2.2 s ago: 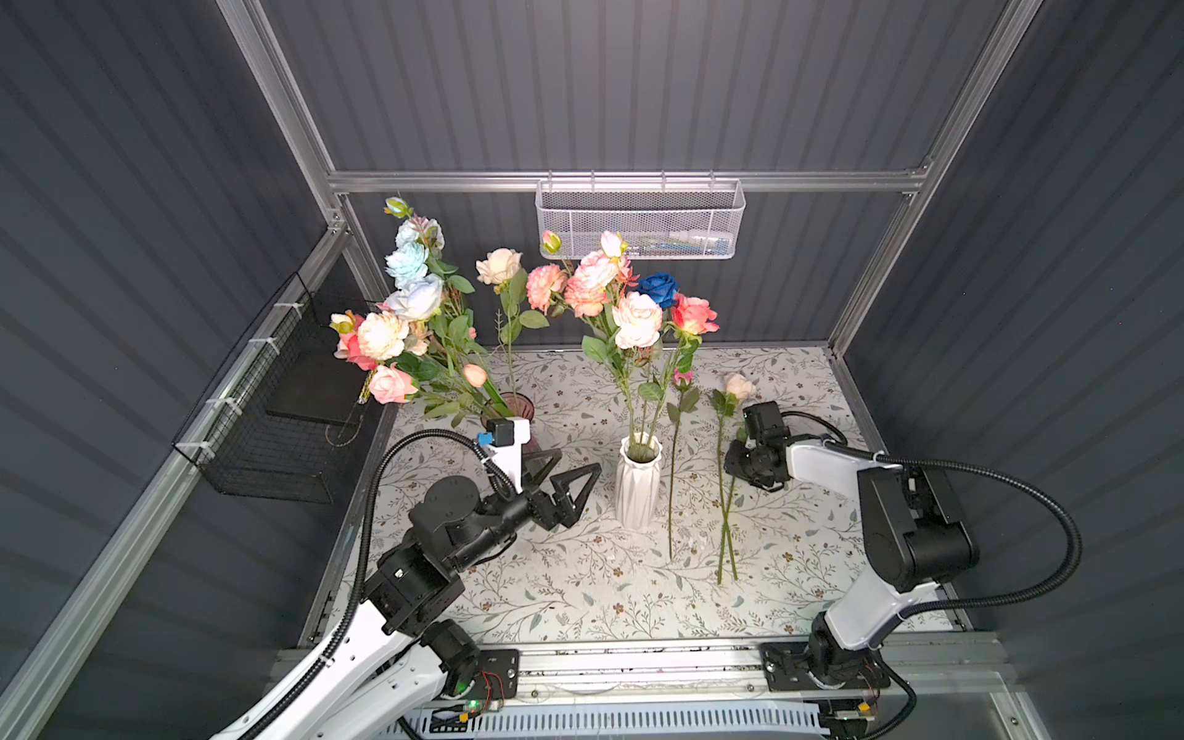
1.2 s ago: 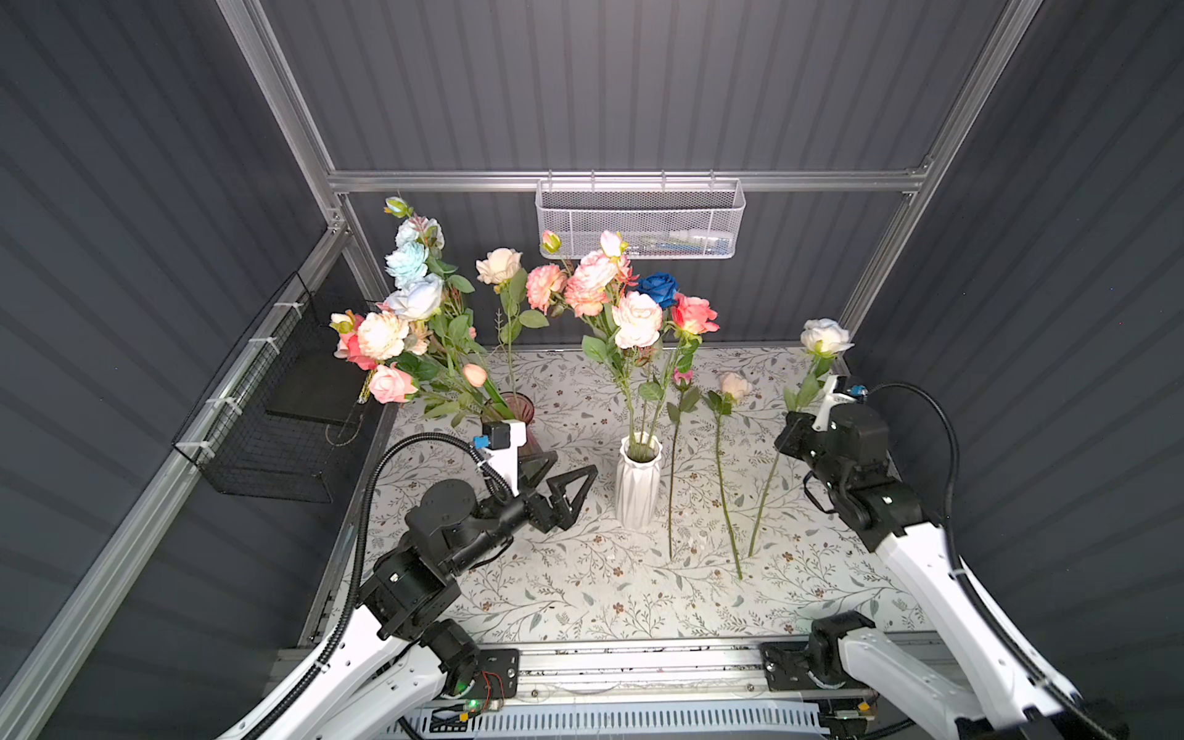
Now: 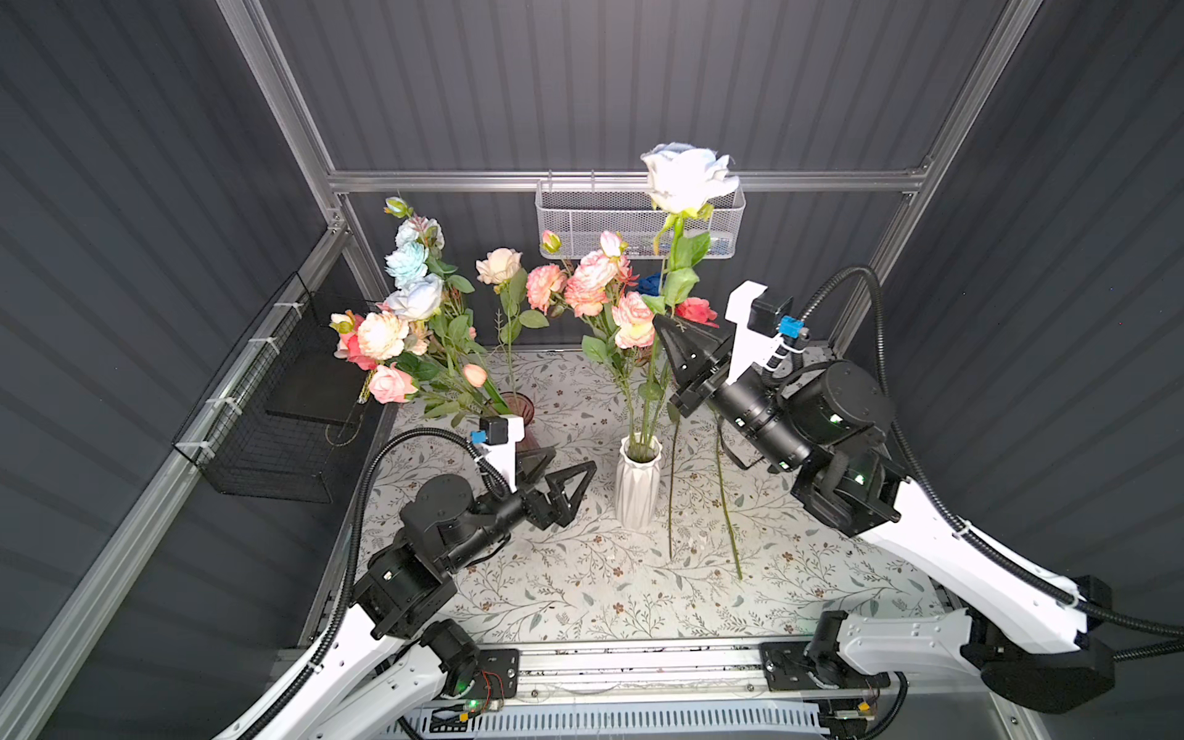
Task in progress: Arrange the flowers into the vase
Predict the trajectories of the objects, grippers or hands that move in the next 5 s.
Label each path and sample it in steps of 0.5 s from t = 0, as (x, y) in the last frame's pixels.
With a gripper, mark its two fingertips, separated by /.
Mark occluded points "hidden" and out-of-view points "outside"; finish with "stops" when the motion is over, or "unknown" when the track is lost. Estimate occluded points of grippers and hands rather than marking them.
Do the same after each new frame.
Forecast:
white rose: (673, 281) (646, 347) (653, 411) (657, 442) (625, 451) (610, 450) stops
pale pink rose: (723, 459) (723, 459) (723, 459) (723, 459) (723, 459) (723, 459) (723, 459) (733, 456) (749, 452) (774, 423) (788, 350)
robot's right gripper: (656, 318)/(657, 316) (628, 374)/(631, 371) (643, 418)/(670, 402) (687, 458)/(717, 438) (705, 462)/(734, 461) (710, 444)/(730, 449) (707, 438)/(721, 441) (716, 444)/(719, 444) (739, 438)/(741, 439) (755, 423)/(758, 424) (762, 377)/(763, 377)

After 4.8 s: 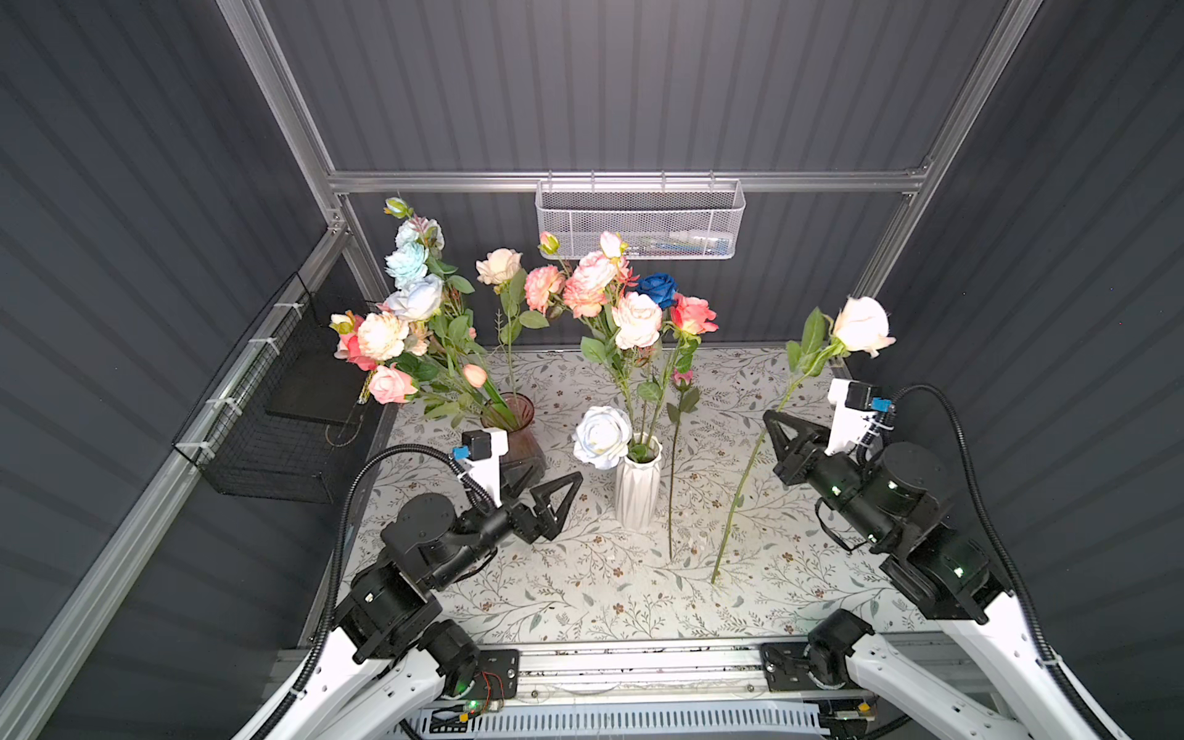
pale pink rose: (794, 403) (783, 290) (723, 273) (671, 333) (655, 385) stops
bright pink rose: (675, 448) (675, 448) (675, 448) (675, 448) (675, 448) (675, 448) (675, 448) (675, 448) (675, 448) (678, 452) (723, 457)
robot's left gripper: (542, 459)/(580, 476) (543, 458)/(582, 474) (542, 456)/(581, 472) (541, 456)/(581, 472) (542, 456)/(581, 472) (542, 454)/(581, 470) (522, 454)/(563, 466) (521, 456)/(563, 468) (518, 459)/(559, 471) stops
robot's right gripper: (765, 412)/(767, 412) (728, 327)/(730, 326) (673, 302)/(676, 300) (638, 362)/(643, 359) (645, 399)/(676, 384) (700, 431)/(734, 418) (698, 441)/(727, 446) (674, 421)/(693, 425) (671, 433)/(684, 435) (671, 436)/(674, 436) (722, 445)/(723, 445)

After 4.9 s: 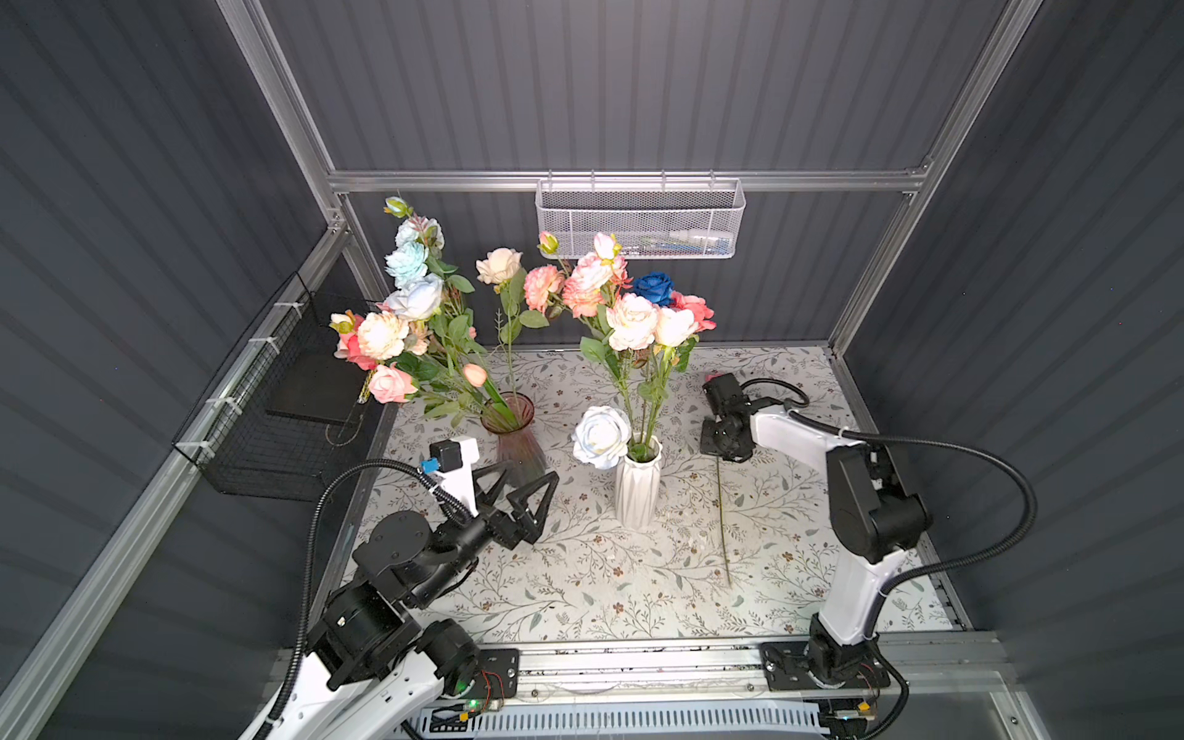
bright pink rose: (718, 462) (758, 418) (784, 322) (742, 272) (690, 323) (667, 387) (672, 397) stops
robot's left gripper: (515, 463)/(557, 476) (518, 462)/(561, 474) (521, 460)/(564, 472) (519, 459)/(563, 470) (519, 459)/(562, 470) (518, 459)/(562, 470) (518, 459)/(562, 469) (521, 467)/(565, 473) (469, 497)/(521, 480) (418, 507)/(468, 481) (415, 488)/(462, 467)
robot's right gripper: (716, 448)/(717, 448) (755, 418)/(756, 419) (756, 359)/(757, 359) (705, 319)/(707, 318) (676, 340)/(677, 339) (650, 399)/(658, 396) (663, 429)/(689, 416) (691, 454)/(722, 439) (708, 461)/(745, 447) (723, 464)/(761, 449) (731, 465)/(769, 450)

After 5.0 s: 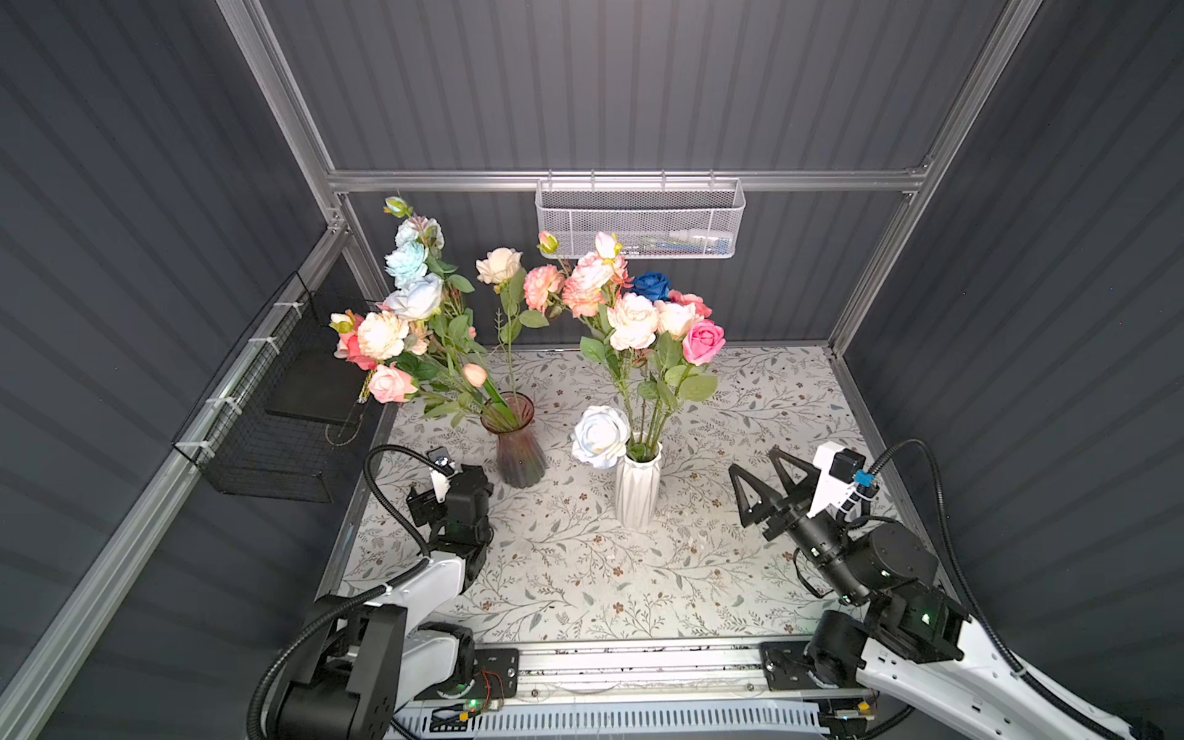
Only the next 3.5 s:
robot's left gripper: (415, 488)/(462, 467) (419, 476)/(464, 458) (443, 459)/(486, 448) stops
robot's right gripper: (731, 465)/(769, 450) (734, 466)/(773, 452) (731, 464)/(771, 451) (732, 445)/(781, 444) (779, 420)/(826, 435) (769, 448)/(814, 454) (769, 439)/(813, 444) (768, 439)/(812, 443)

